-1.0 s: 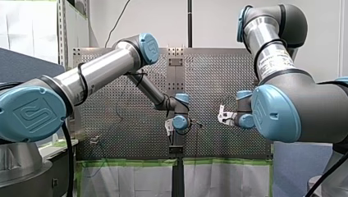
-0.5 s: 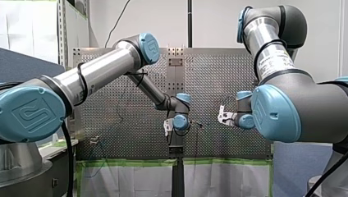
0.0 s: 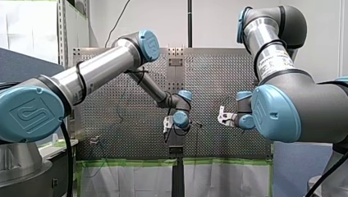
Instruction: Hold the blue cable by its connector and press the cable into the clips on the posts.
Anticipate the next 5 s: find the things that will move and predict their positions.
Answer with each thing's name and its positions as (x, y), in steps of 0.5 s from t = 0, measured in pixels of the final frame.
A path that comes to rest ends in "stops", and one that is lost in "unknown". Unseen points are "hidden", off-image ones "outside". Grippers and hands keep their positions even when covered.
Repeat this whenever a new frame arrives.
robot's left gripper: (187, 126) (195, 125) (199, 125) (200, 124) (201, 124) (202, 115) (194, 106) (188, 102) (180, 98) (172, 93) (159, 95)

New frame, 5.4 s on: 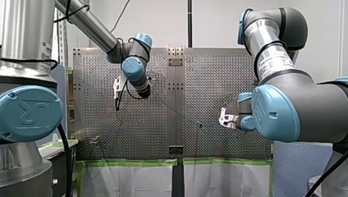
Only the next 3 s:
robot's left gripper: (147, 92) (135, 93) (141, 97) (149, 104) stops
robot's right gripper: (230, 122) (231, 120) (235, 106) (234, 102) stops

